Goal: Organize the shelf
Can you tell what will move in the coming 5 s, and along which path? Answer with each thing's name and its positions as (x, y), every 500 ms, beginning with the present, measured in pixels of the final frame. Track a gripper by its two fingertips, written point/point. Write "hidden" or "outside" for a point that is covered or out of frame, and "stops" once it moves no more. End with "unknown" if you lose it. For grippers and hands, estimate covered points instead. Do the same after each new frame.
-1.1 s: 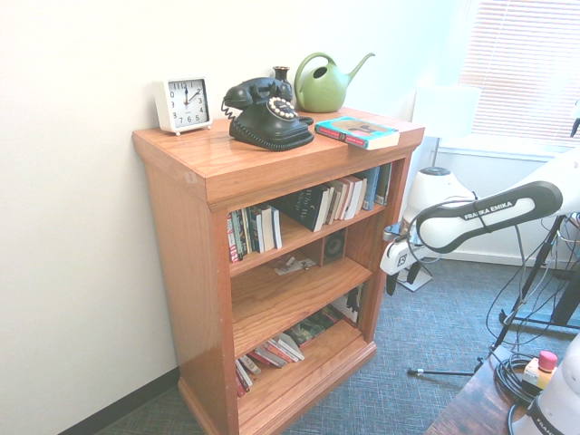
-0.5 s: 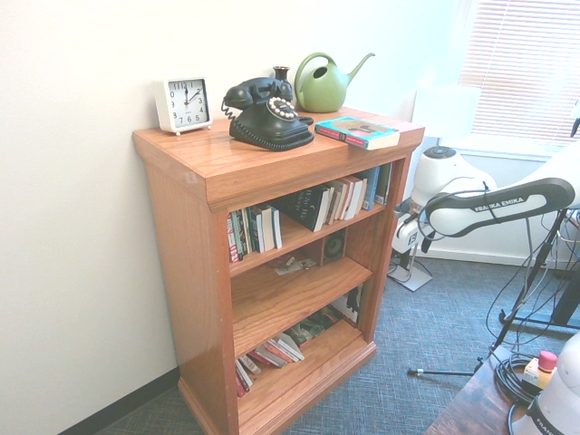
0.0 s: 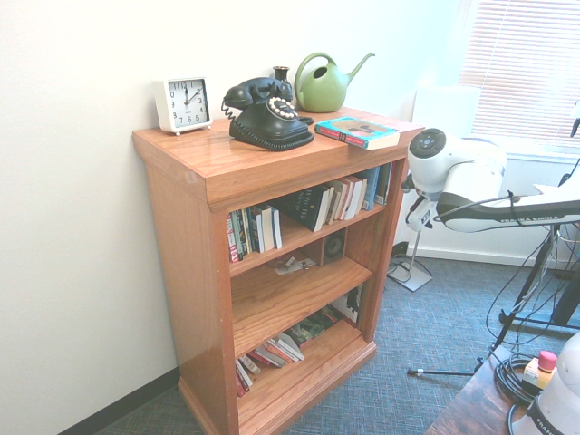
robot gripper: (414, 227)/(440, 217) (418, 199)/(440, 169) (413, 172)/(430, 138) (397, 163)/(411, 131) (391, 153)/(404, 123) (386, 151)/(399, 120) (387, 148)/(400, 118) (389, 145)/(398, 123) (390, 142)/(396, 129) (396, 139)/(401, 128) (409, 134)/(417, 126)

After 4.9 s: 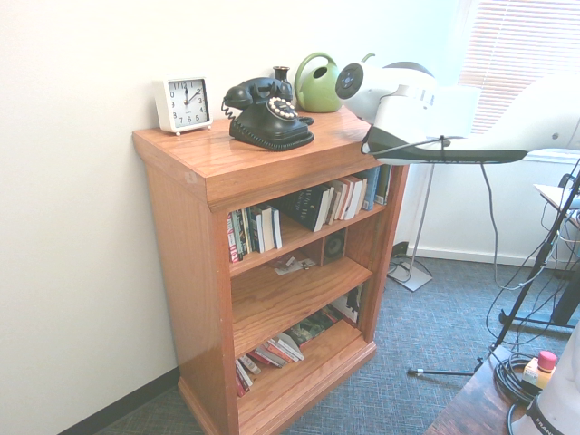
teal and red book: hidden (401, 117) (408, 148) (386, 177) (366, 194) (345, 209) (329, 224) (316, 231) (301, 226) (289, 224) (283, 223)
robot gripper: (405, 132)/(413, 124) (422, 144)/(431, 139) (426, 177)/(435, 172) (408, 204)/(417, 200) (389, 220)/(398, 215) (369, 234)/(378, 230) (352, 246)/(361, 242) (338, 248)/(347, 243) (323, 238)/(332, 234) (306, 238)/(315, 233) (298, 239)/(310, 232)

